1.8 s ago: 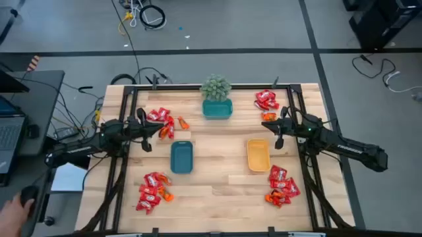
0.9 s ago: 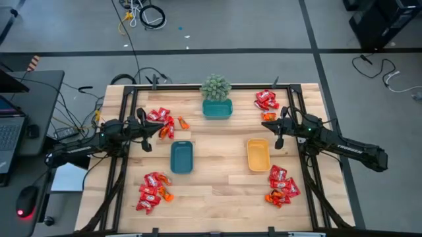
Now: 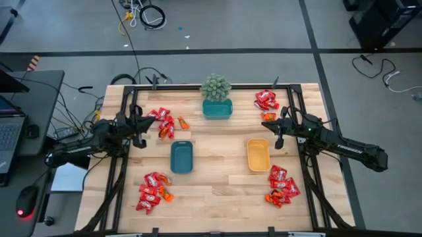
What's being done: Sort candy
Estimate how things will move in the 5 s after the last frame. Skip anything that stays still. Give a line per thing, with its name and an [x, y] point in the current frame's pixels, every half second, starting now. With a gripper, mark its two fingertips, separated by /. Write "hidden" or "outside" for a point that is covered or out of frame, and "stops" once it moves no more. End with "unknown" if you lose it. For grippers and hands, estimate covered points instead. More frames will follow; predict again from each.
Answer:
orange wrapped candy: [183, 123] [183, 123] [183, 123] [183, 123] [183, 123] [183, 123] [183, 123] hidden hidden hidden [213, 102]
robot's left gripper: [156, 118]/[156, 118] [158, 116]/[158, 116] [167, 126]/[167, 126] [172, 127]/[173, 129] [175, 122]/[179, 127] [181, 122]/[181, 129] [181, 119]/[179, 126] [182, 116]/[180, 122] [183, 118]/[183, 118] [197, 105]/[197, 105] [207, 106]/[207, 106]

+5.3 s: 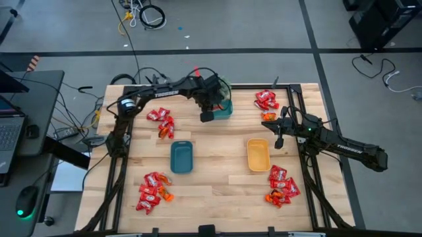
robot's left gripper: [211, 108]/[211, 109] [208, 109]/[208, 113] [202, 106]/[202, 106] [198, 106]/[198, 106] [207, 113]/[207, 113] [206, 113]/[206, 113] [184, 122]/[184, 123] [162, 125]/[166, 129] [158, 132]/[163, 136] [160, 130]/[163, 133] [178, 115]/[178, 115]

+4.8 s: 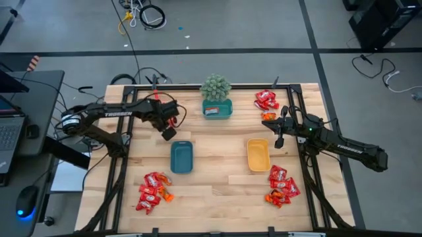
orange wrapped candy: hidden [196, 108] [211, 108] [215, 111] hidden [212, 113] stops
orange wrapped candy: [268, 118] [268, 118] [268, 118] [268, 119] [268, 120] [268, 120] [268, 119] [267, 118] [262, 112] [239, 107] [225, 107]
robot's left gripper: [164, 125]/[165, 126] [196, 110]/[196, 110] [213, 107]/[213, 107] [211, 107]/[211, 111] [217, 104]/[217, 104] [218, 106]/[218, 106] [204, 111]/[204, 111] [202, 112]/[202, 112] [204, 110]/[204, 110] [200, 107]/[200, 107] [195, 108]/[195, 108]
robot's right gripper: [262, 122]/[262, 122] [262, 122]/[262, 122] [262, 122]/[262, 122] [264, 118]/[264, 118] [266, 114]/[266, 114] [265, 117]/[268, 113] [265, 118]/[272, 113] [266, 121]/[273, 116] [267, 117]/[267, 117] [238, 110]/[239, 109] [220, 109]/[221, 108]

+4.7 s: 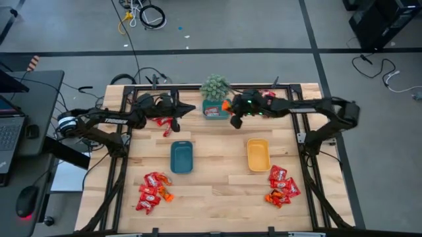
orange wrapped candy: [268, 115] [268, 115] [268, 115] [268, 115] hidden hidden [260, 113] [236, 111] [221, 111] stops
robot's right gripper: [227, 109]/[227, 108] [219, 110]/[219, 109] [220, 113]/[222, 107] [243, 116]/[245, 108] [264, 119]/[268, 112] [266, 118]/[270, 114] [259, 117]/[259, 116] [227, 111]/[227, 111] [224, 112]/[225, 111] [230, 119]/[231, 114] [253, 141]/[253, 141]

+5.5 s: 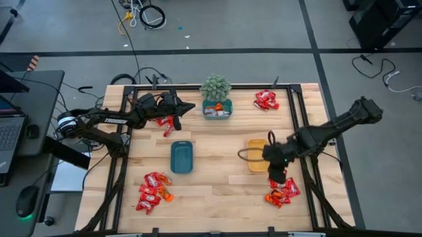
orange wrapped candy: [277, 194] hidden hidden hidden hidden [210, 110] hidden [212, 110] stops
robot's right gripper: [269, 173]/[269, 172] [274, 197]/[275, 191] [276, 199]/[277, 193] [271, 192]/[271, 192] [241, 150]/[241, 149] [212, 114]/[212, 114] [211, 109]/[211, 109] [214, 117]/[215, 111] [241, 138]/[241, 138] [256, 172]/[256, 171] [267, 192]/[269, 187]

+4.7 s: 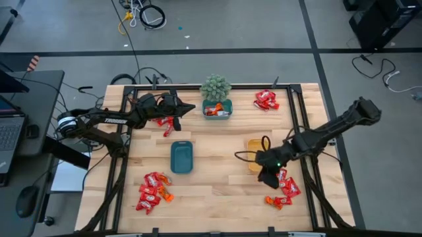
orange wrapped candy: [273, 203] hidden [278, 212] [279, 212] hidden hidden [249, 165] [226, 125] [214, 109] stops
red wrapped candy: [283, 201] [283, 201] [284, 201] [288, 203] stops
robot's right gripper: [259, 182]/[259, 180] [266, 200]/[267, 194] [269, 210]/[270, 203] [277, 213]/[278, 206] [272, 211]/[273, 206] [265, 204]/[265, 204] [248, 169]/[248, 169] [219, 116]/[219, 116] [218, 105]/[218, 105] [222, 111]/[222, 110] [221, 111]/[222, 103]

